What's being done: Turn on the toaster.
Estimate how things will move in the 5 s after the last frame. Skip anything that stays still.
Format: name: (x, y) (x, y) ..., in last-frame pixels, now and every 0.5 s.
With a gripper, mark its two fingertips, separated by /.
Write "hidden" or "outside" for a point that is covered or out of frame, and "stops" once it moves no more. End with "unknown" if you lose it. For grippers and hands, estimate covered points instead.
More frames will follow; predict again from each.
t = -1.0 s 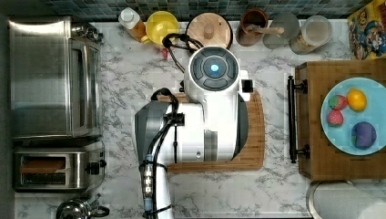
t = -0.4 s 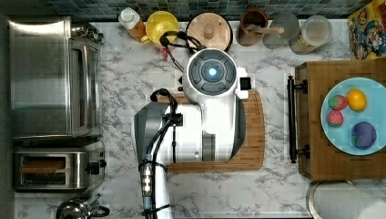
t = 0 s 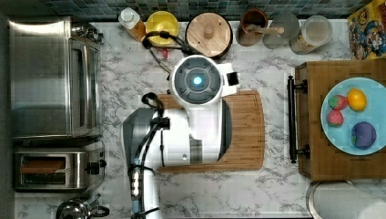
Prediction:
gripper: (193, 93)/(188, 90) (158, 119)/(152, 117) (137, 141)/(131, 140) (120, 157)/(114, 157) (103, 166)/(97, 167) (90, 179)/(83, 180) (90, 175)/(84, 176) (90, 173)/(85, 173) (97, 171)/(92, 171) (100, 168)/(94, 167) (99, 168)/(94, 167)

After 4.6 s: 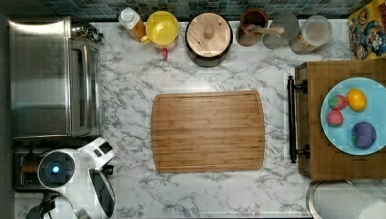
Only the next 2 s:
brown slice of bread: (42, 166) (42, 166) (44, 165) (49, 163) (49, 163)

